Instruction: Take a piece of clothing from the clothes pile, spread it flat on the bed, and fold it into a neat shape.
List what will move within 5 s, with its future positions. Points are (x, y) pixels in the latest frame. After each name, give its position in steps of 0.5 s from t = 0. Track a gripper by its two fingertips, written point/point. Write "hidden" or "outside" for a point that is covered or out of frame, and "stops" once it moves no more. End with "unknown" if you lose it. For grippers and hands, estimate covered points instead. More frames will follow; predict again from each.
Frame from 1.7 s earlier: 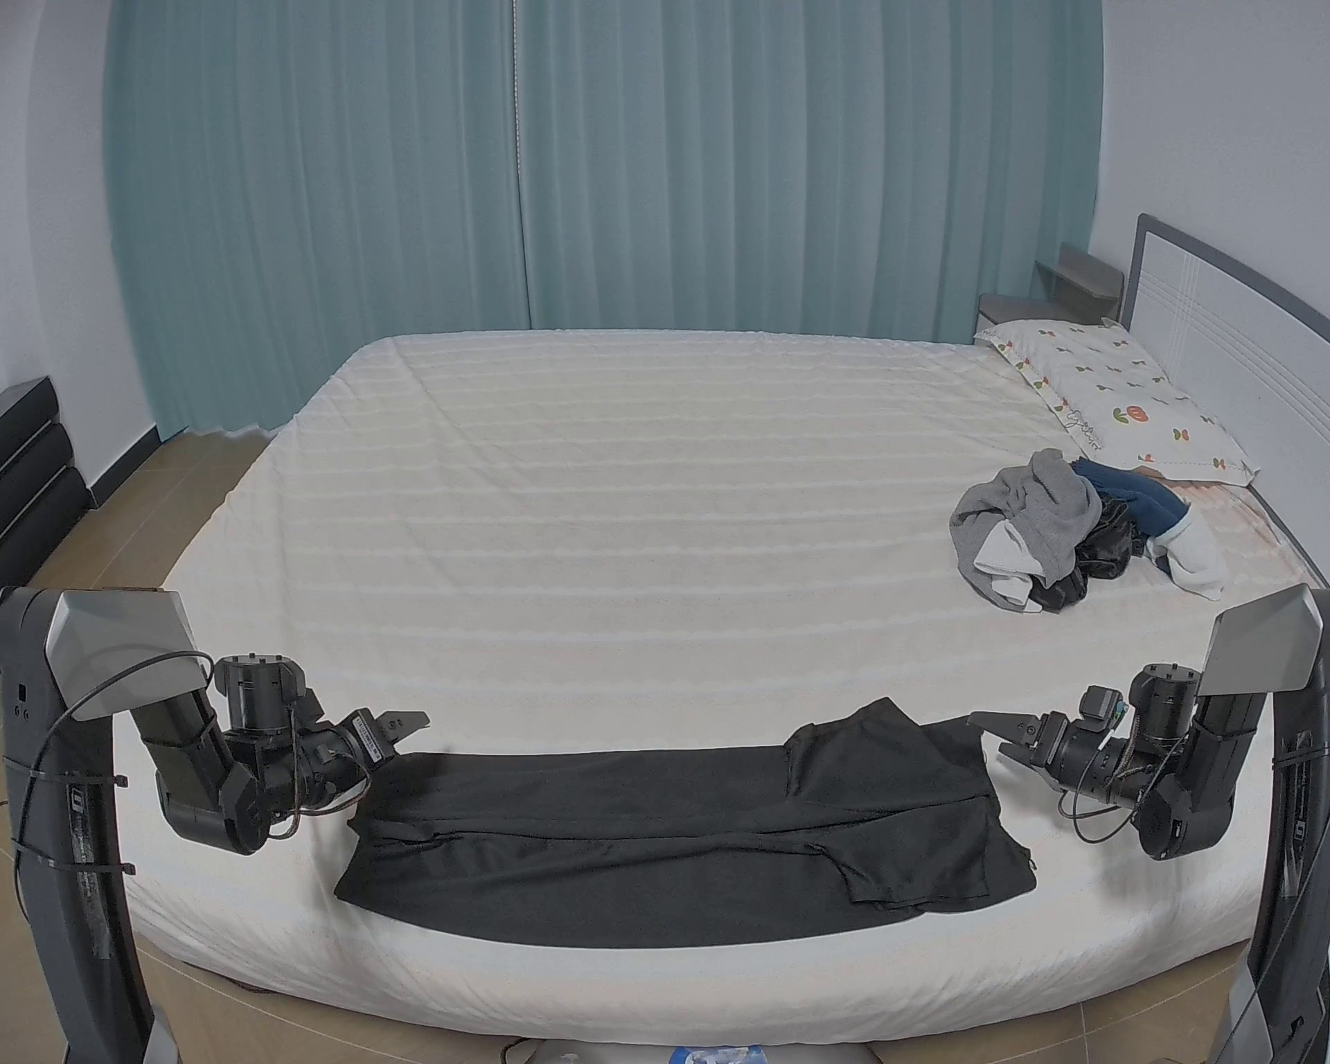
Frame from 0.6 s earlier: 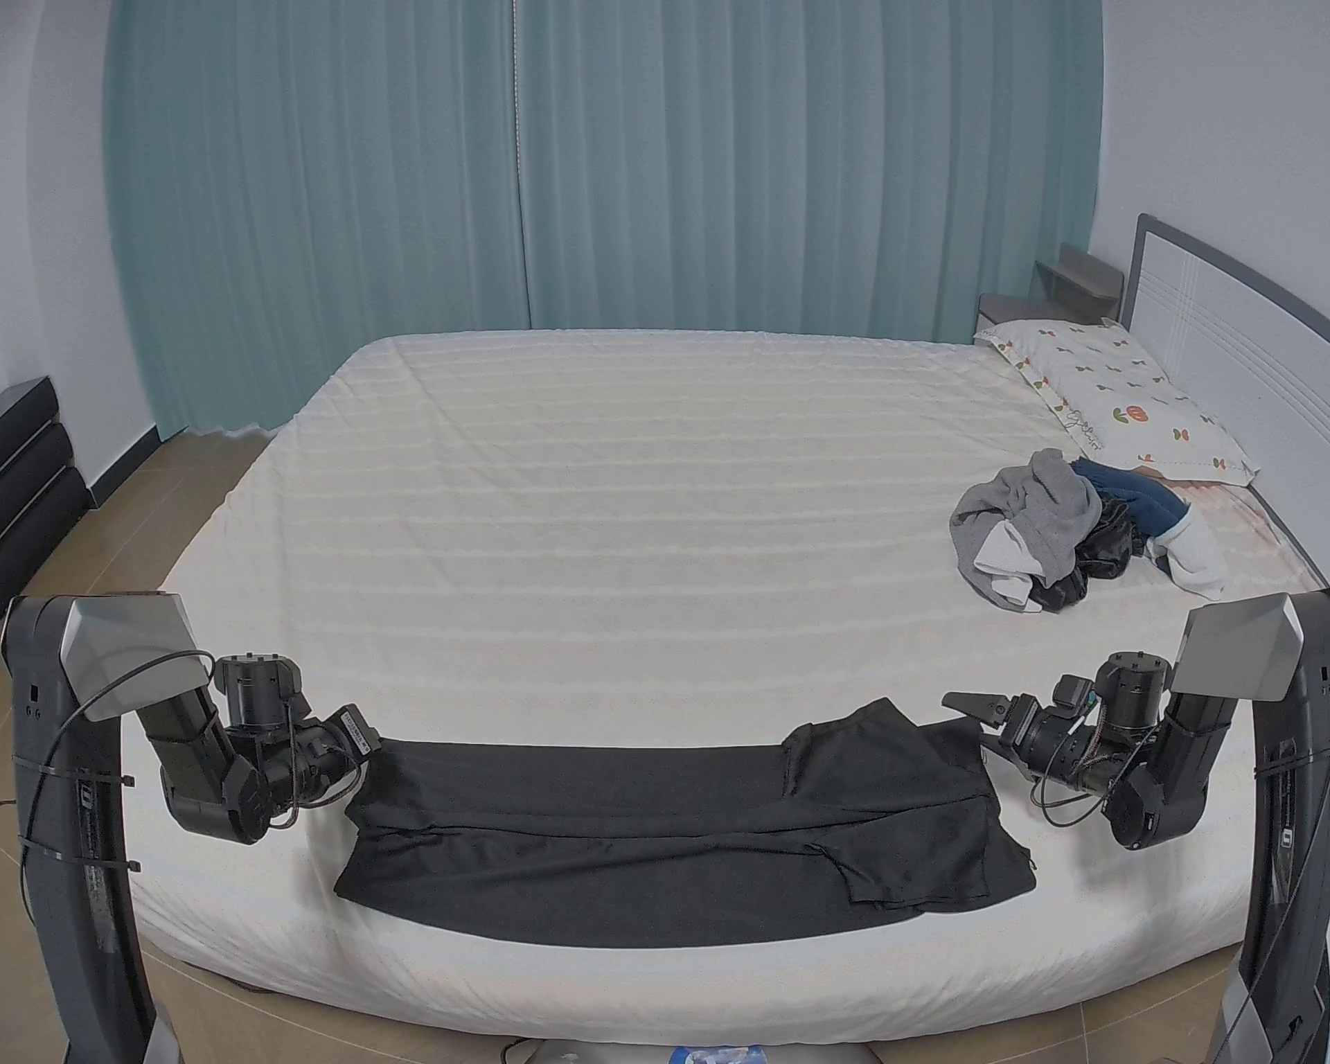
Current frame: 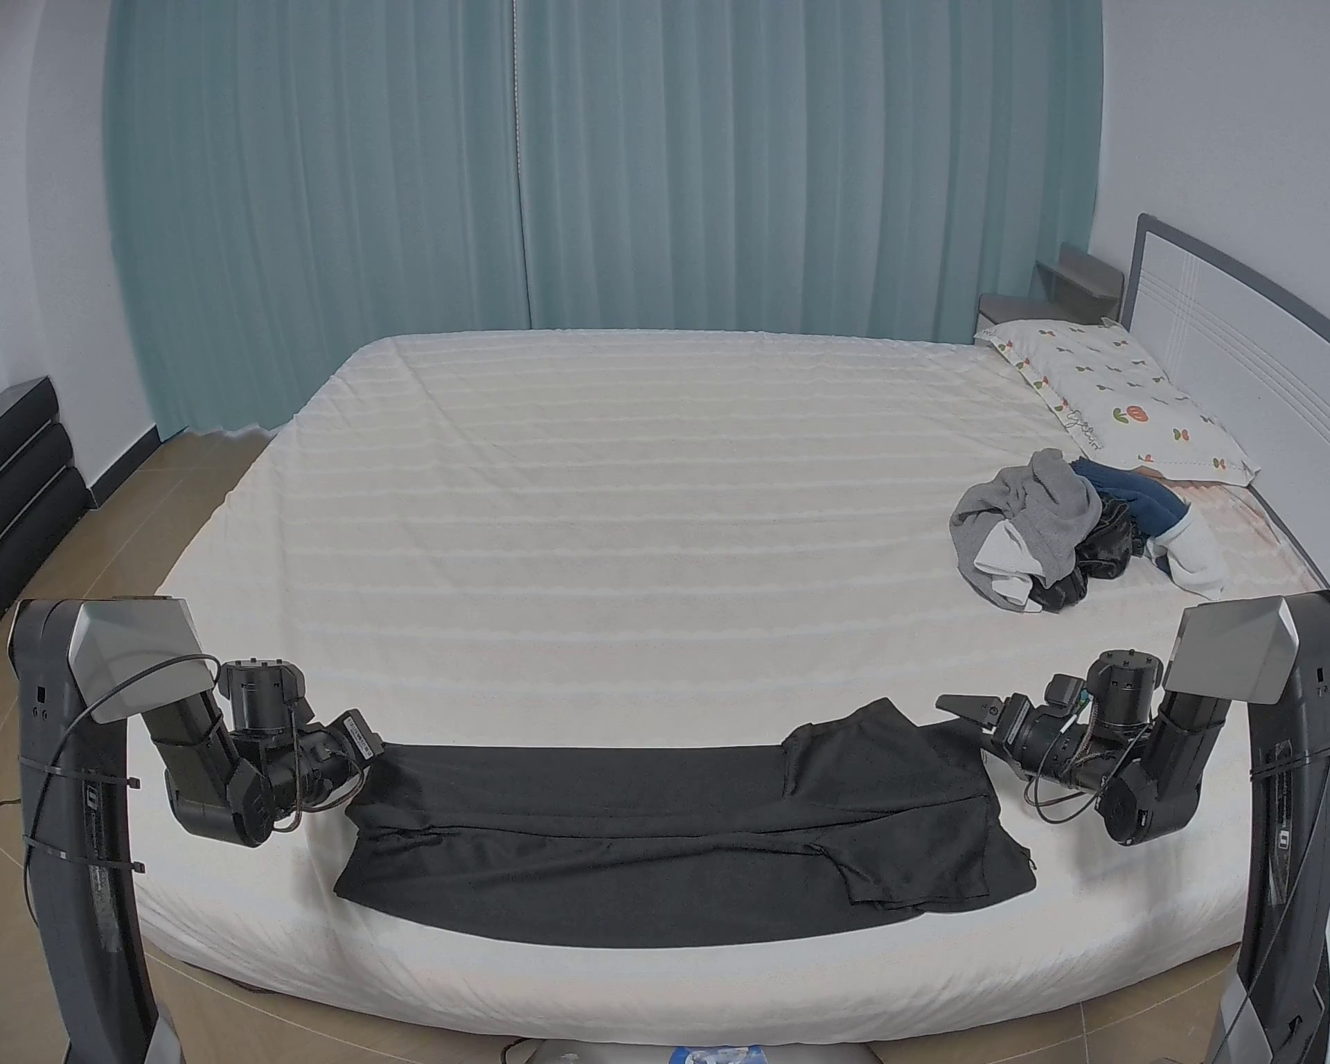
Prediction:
robot's left gripper: (374, 740)/(377, 737) (371, 732)/(374, 729) (366, 738)/(378, 727) (345, 741)/(389, 686) stops
robot's right gripper: (943, 692)/(973, 727) (976, 704)/(977, 706) (971, 697)/(984, 714) (939, 653)/(973, 692) (903, 688)/(945, 715) (903, 709)/(943, 733) (929, 737)/(931, 738) (950, 747)/(953, 748) (961, 773)/(963, 773) (947, 768)/(983, 771) (926, 719)/(970, 740)

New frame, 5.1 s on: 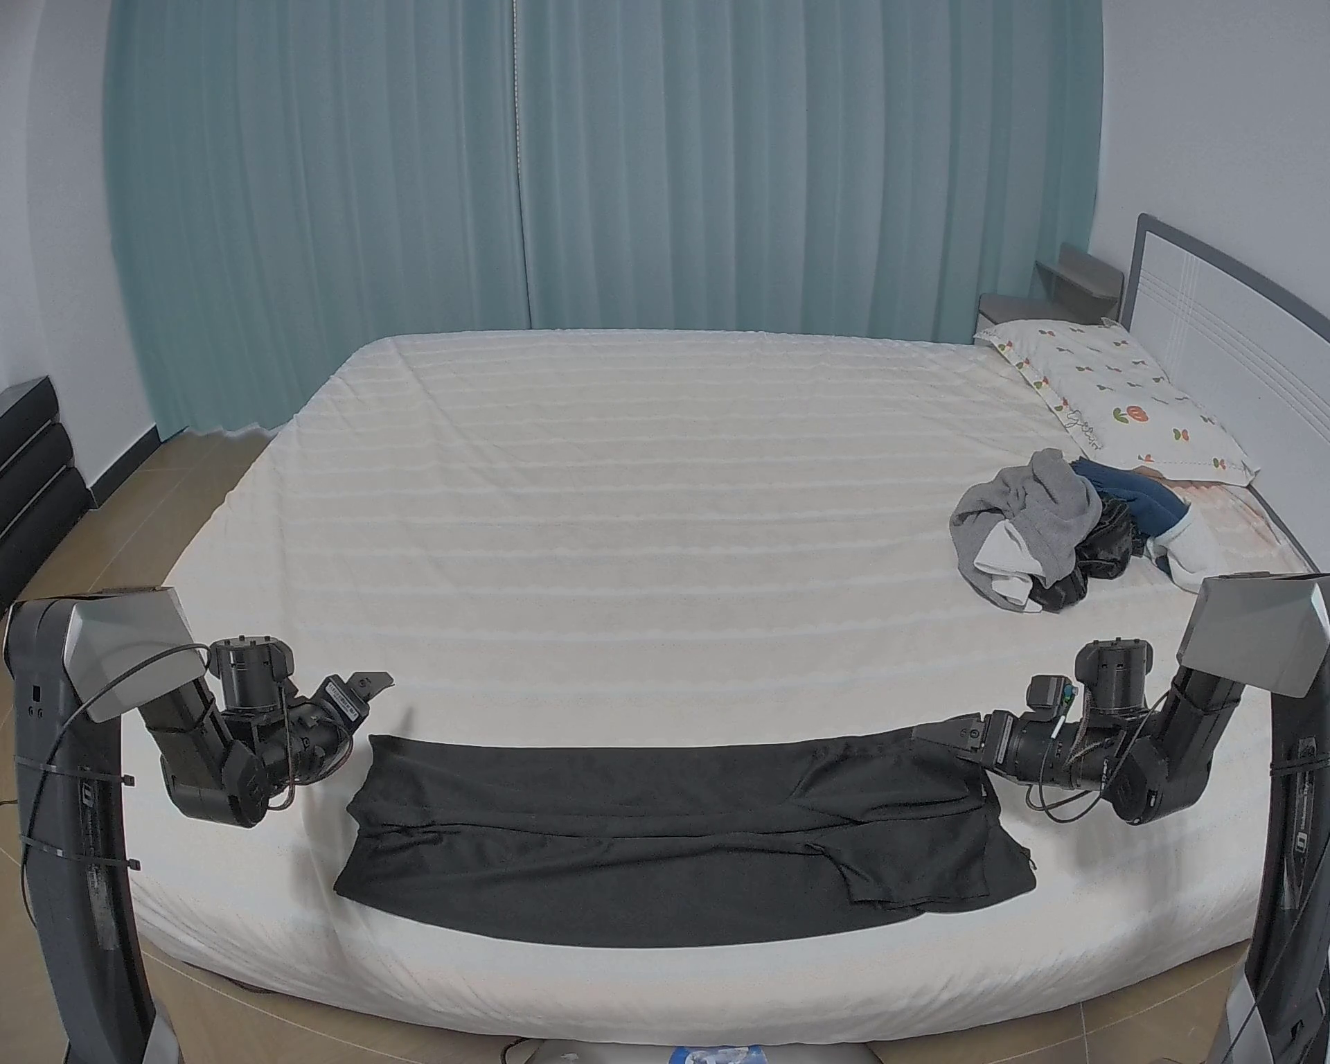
robot's left gripper: (344, 733)/(388, 678) (344, 734)/(388, 679) (344, 734)/(388, 679) (344, 734)/(388, 679) (344, 735)/(388, 680) (344, 735)/(388, 680) (344, 735)/(388, 680) (344, 733)/(387, 678) (334, 704)/(379, 646) (351, 758)/(400, 701) (349, 833)/(409, 784)
robot's right gripper: (920, 721)/(964, 743) (935, 738)/(938, 739) (933, 723)/(949, 731) (878, 672)/(935, 699) (797, 708)/(869, 715) (790, 735)/(859, 730) (813, 728)/(817, 728) (782, 704)/(839, 702) (849, 671)/(909, 720) (958, 648)/(988, 717) (978, 675)/(1004, 746)

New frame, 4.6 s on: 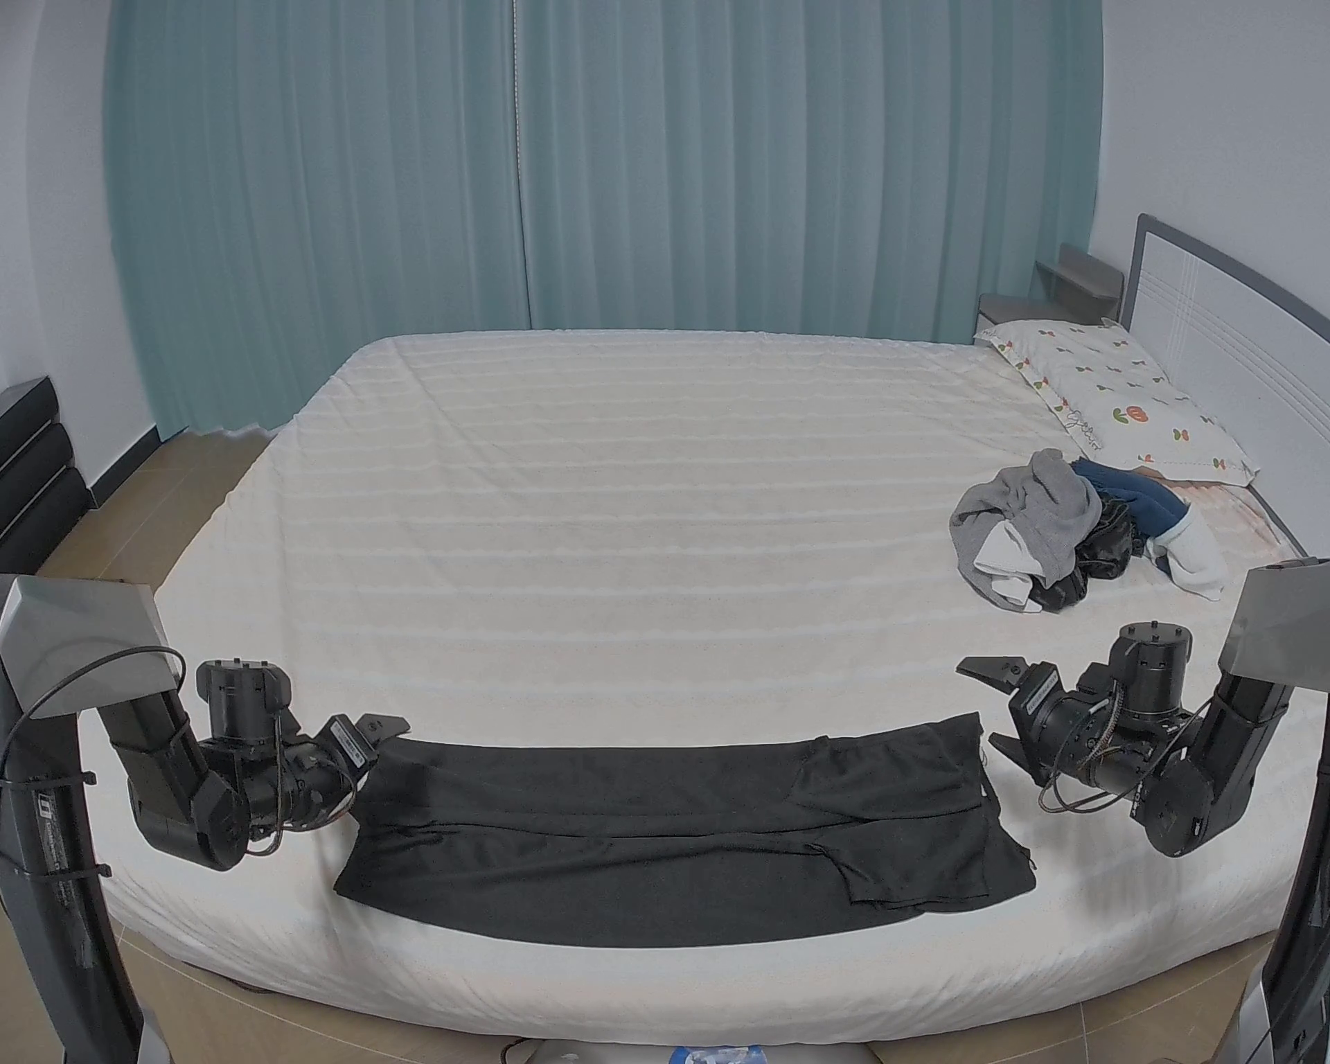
black shirt: (688, 835) (688, 820) (688, 805) (688, 790) stops
robot's left gripper: (354, 780)/(405, 723) (346, 830)/(407, 781) (343, 817)/(404, 767) (345, 817)/(406, 767) (354, 818)/(411, 762) (368, 817)/(398, 792) (352, 830)/(356, 828) (343, 844)/(356, 839) (307, 808)/(374, 761) (357, 787)/(418, 733) (379, 769)/(385, 764)
robot's right gripper: (969, 656)/(997, 727) (978, 676)/(1005, 747) (973, 685)/(1000, 754) (968, 690)/(996, 759) (966, 695)/(995, 763) stops

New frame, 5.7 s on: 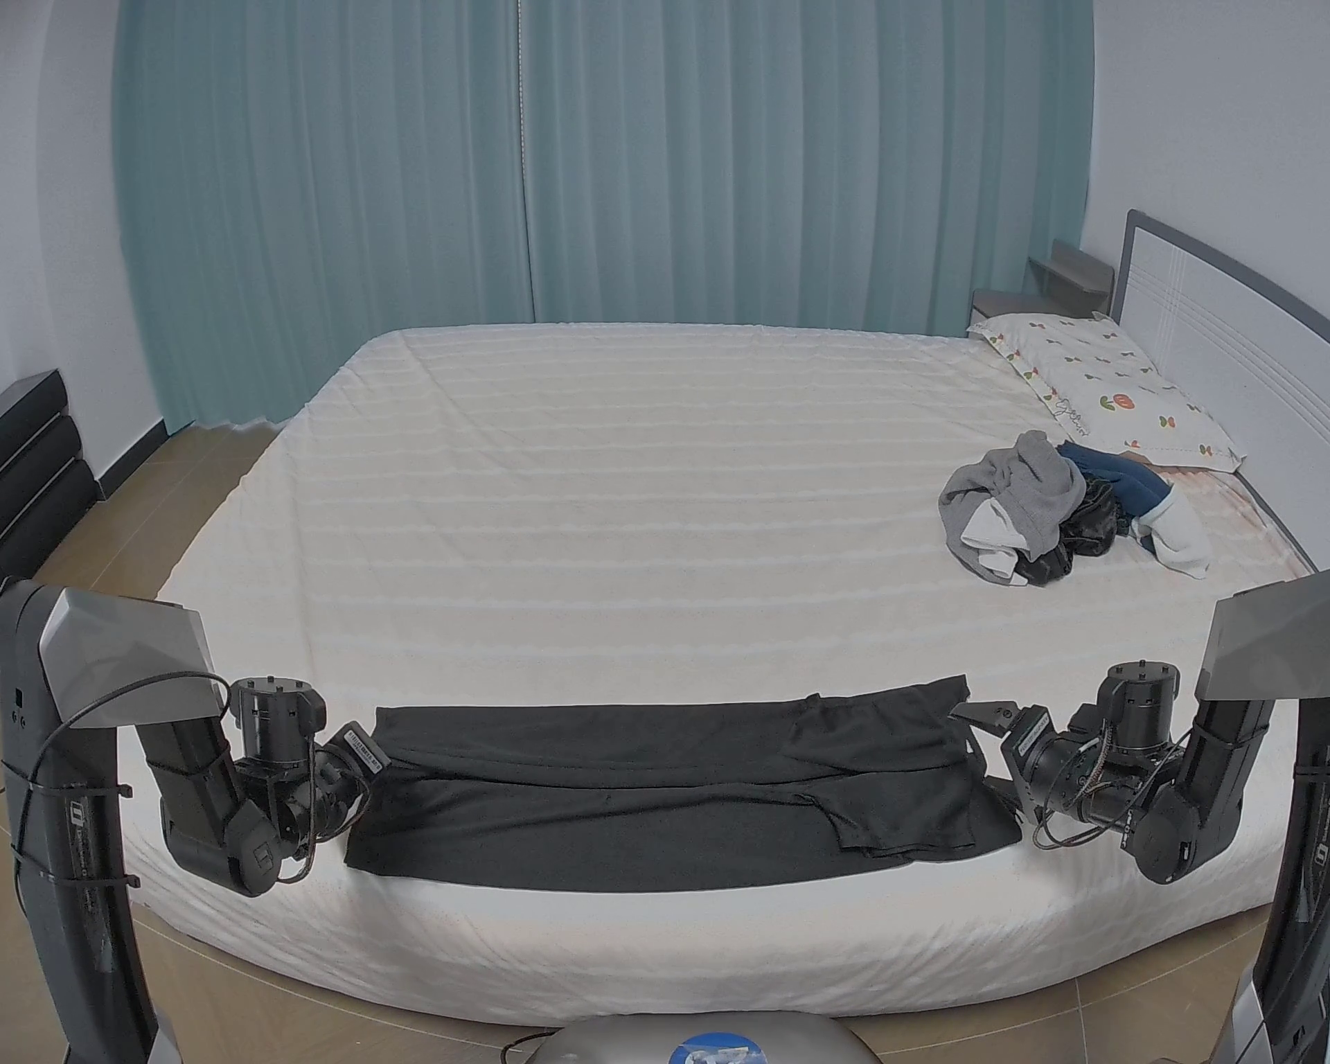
robot's left gripper: (367, 754)/(370, 751) (370, 773)/(375, 769) (331, 785)/(389, 729) (334, 734)/(391, 676) (364, 726)/(421, 670) (382, 728)/(423, 688) (381, 697)/(384, 694) (372, 706)/(387, 690) (357, 738)/(413, 686) (364, 760)/(431, 724) (371, 780)/(442, 755)

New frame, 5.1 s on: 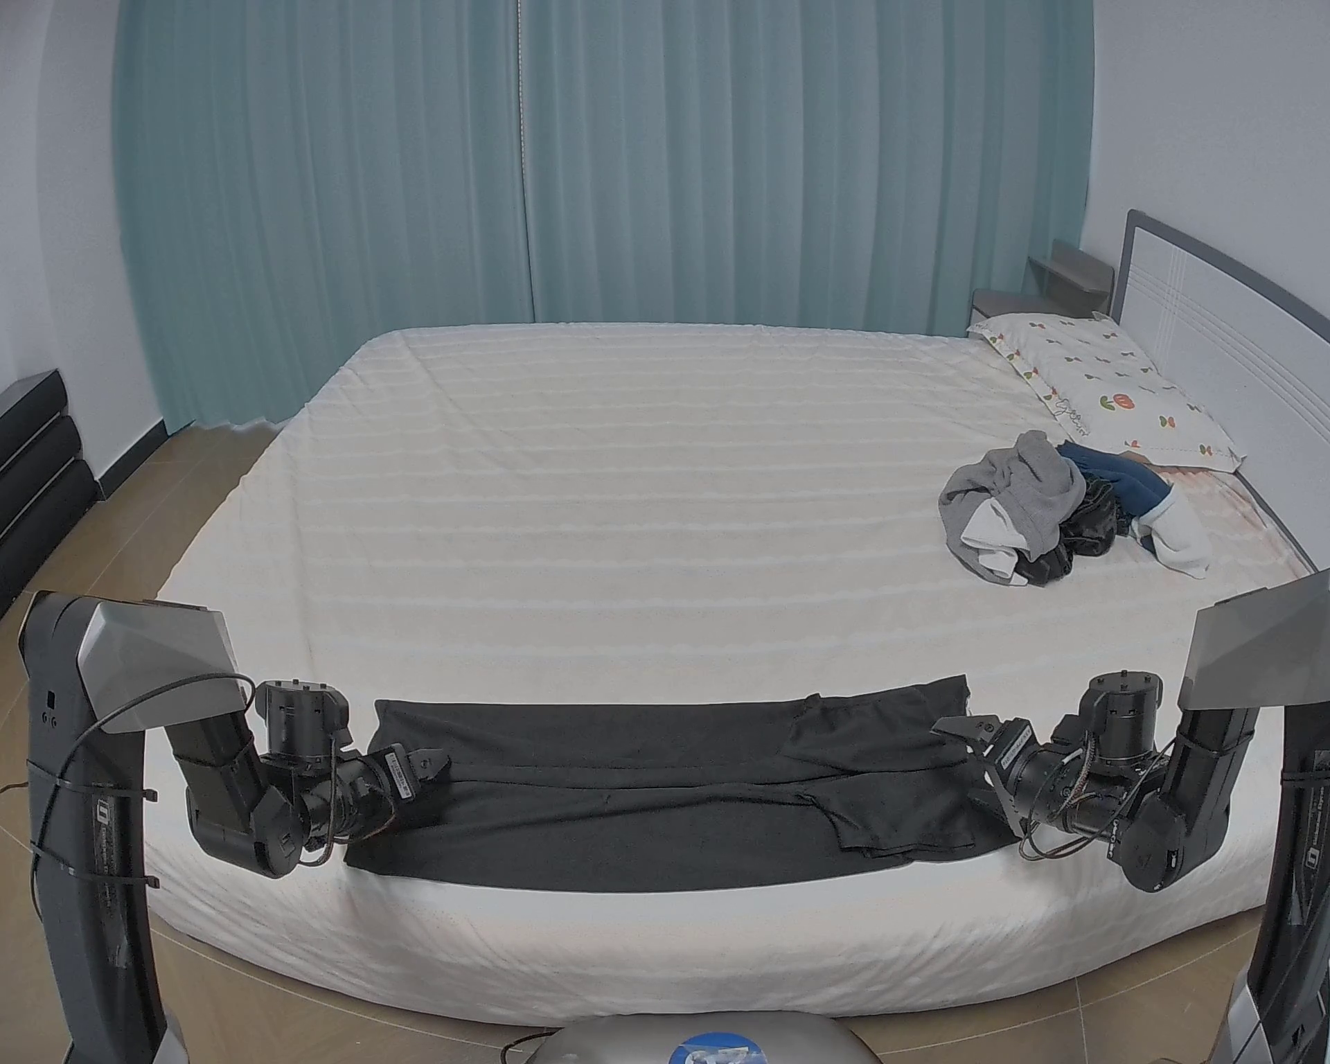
black shirt: (679, 790) (679, 790) (679, 790) (679, 790) (679, 790) (682, 790) (678, 790) (675, 790) (677, 772) (678, 752) (665, 752)
robot's left gripper: (371, 781)/(442, 756) (399, 763)/(408, 760) (388, 755)/(393, 753) (370, 763)/(413, 746) (381, 767)/(440, 742) (401, 753)/(406, 751) (366, 735)/(371, 733) (363, 728)/(368, 726) (367, 720)/(372, 717) (388, 708)/(393, 704) (431, 708)/(436, 705)
robot's right gripper: (941, 718)/(973, 783) (941, 718)/(973, 783) (942, 717)/(975, 782) (943, 717)/(975, 783) (944, 716)/(976, 782) (944, 716)/(976, 781) (945, 716)/(977, 781) (955, 705)/(985, 771) (973, 688)/(1000, 755) (968, 694)/(995, 761) (967, 696)/(995, 763)

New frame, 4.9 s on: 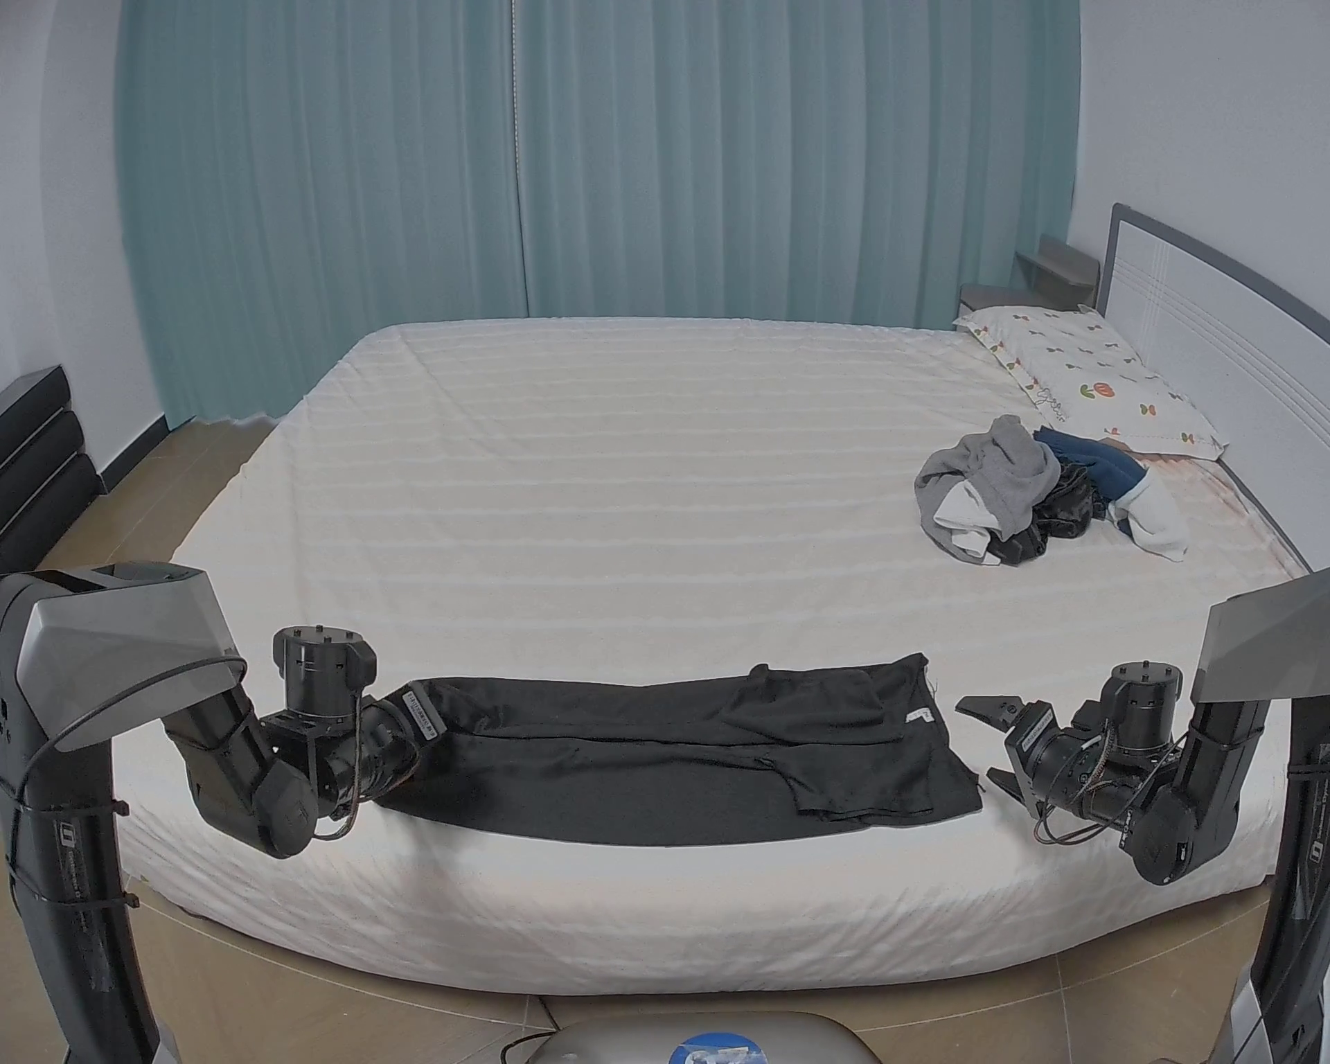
black shirt: (671, 752) (642, 750) (592, 750) (536, 756) (530, 766) (529, 773) (543, 773) (557, 773) (646, 775) (723, 779) (746, 786)
robot's left gripper: (420, 710)/(426, 708) (499, 690)/(506, 688) (590, 663)/(597, 660) (659, 681)/(666, 679) (597, 705)/(692, 663) (581, 675)/(668, 612) (549, 707)/(628, 636) (460, 728)/(506, 641) (427, 747)/(465, 662) (433, 753)/(471, 669) (435, 756)/(473, 674)
robot's right gripper: (967, 695)/(995, 762) (965, 698)/(992, 764) (961, 700)/(990, 766) (959, 700)/(988, 766) (957, 705)/(987, 770) (954, 707)/(984, 772) (953, 708)/(983, 773) (946, 711)/(976, 775) (915, 703)/(949, 766) (813, 688)/(860, 749) (792, 715)/(844, 771)

